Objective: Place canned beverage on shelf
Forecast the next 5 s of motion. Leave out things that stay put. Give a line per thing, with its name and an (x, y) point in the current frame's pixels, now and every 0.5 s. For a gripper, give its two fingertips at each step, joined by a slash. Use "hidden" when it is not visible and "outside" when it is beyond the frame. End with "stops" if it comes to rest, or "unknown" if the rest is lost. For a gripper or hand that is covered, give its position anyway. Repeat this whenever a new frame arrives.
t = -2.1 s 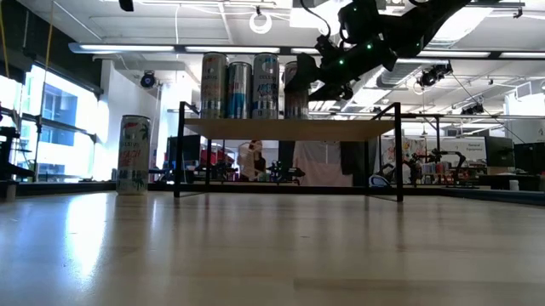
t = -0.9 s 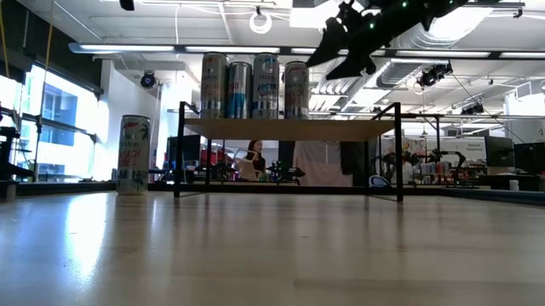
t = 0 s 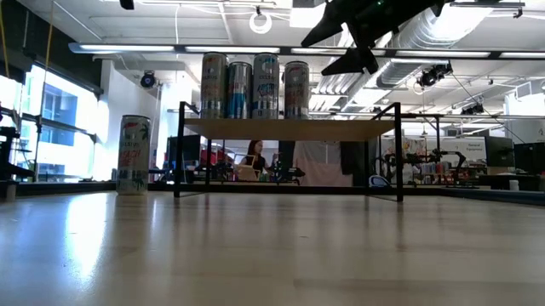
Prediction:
robot's right gripper: (303, 47)/(321, 73) (307, 54)/(321, 71) (305, 85)/(306, 85) (308, 91)/(308, 91) (306, 87)/(306, 87) (306, 86)/(306, 86) (303, 84)/(303, 84) (300, 86)/(300, 86) (321, 37)/(321, 37) (323, 0)/(323, 0) (325, 2)/(325, 2)

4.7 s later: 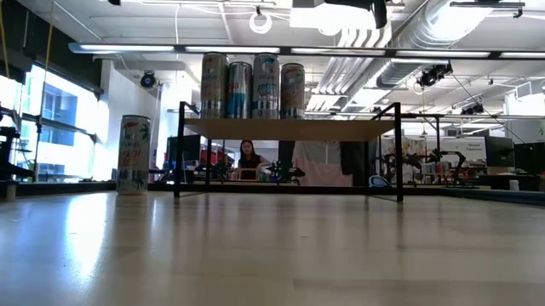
robot's left gripper: outside (151, 21)/(154, 16) (137, 56)/(149, 43) (138, 57)/(150, 43) (139, 57)/(150, 43) (136, 75)/(150, 59) (129, 93)/(149, 83) (116, 99)/(144, 88) (121, 109)/(150, 104) (121, 122)/(148, 123) (124, 128)/(148, 131)
robot's right gripper: outside (326, 2)/(326, 2) (326, 4)/(326, 4) (326, 4)/(326, 4) (326, 4)/(326, 4) (326, 3)/(326, 3) (328, 12)/(328, 12) (329, 16)/(329, 16) (331, 20)/(331, 20) stops

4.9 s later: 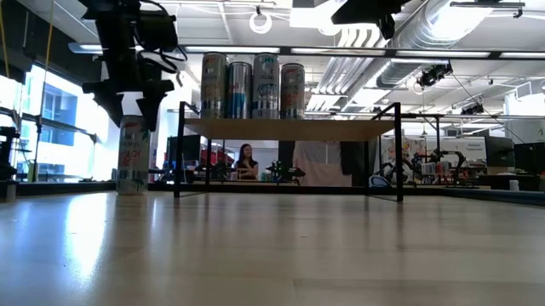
Celsius can with palm tree print: (134, 155) (136, 101) (134, 50) (162, 13) (239, 16) (273, 21) (270, 11) (266, 2) hidden hidden hidden
robot's left gripper: (125, 127)/(152, 129) (134, 107)/(147, 106) (116, 28)/(127, 23) outside outside (285, 12)/(295, 3) (287, 17)/(296, 9) outside outside outside outside
robot's right gripper: (331, 21)/(331, 21) (331, 22)/(331, 22) (325, 2)/(325, 2) outside outside outside outside outside outside outside outside

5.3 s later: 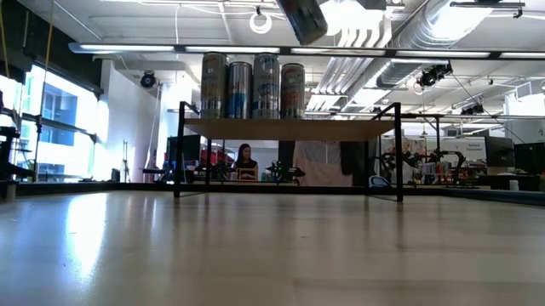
Celsius can with palm tree print: (299, 3) (312, 52) (303, 71) (298, 74) (307, 76) (304, 77) (298, 78) (292, 79) stops
robot's left gripper: outside (295, 29)/(306, 20) (288, 52)/(299, 45) (286, 55)/(295, 49) (291, 60)/(301, 54) (290, 59)/(302, 52) (285, 62)/(298, 55) (285, 61)/(299, 53) (286, 61)/(300, 53) (285, 53)/(303, 41) (274, 19)/outside

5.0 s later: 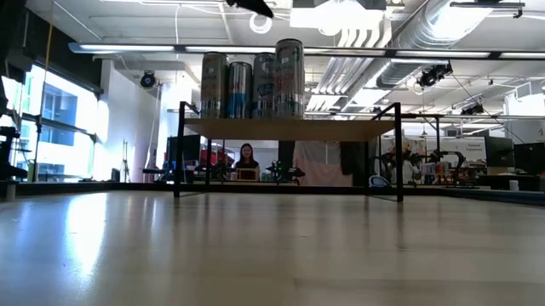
robot's left gripper: (274, 19)/outside outside outside outside outside outside outside outside outside outside outside
robot's right gripper: outside outside outside (279, 39)/(279, 39) (282, 64)/(282, 64) (287, 74)/(287, 74) (291, 80)/(291, 80) (292, 82)/(292, 82) (293, 84)/(293, 84) (289, 80)/(289, 80) outside

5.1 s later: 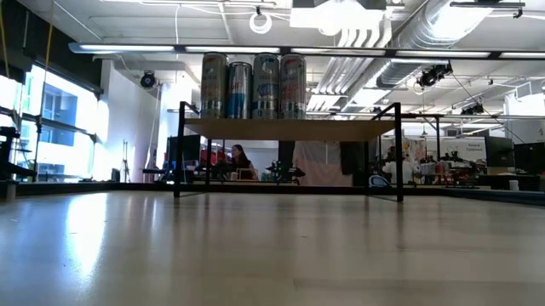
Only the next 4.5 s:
robot's left gripper: outside outside outside outside outside outside outside outside outside (153, 12)/(153, 12)

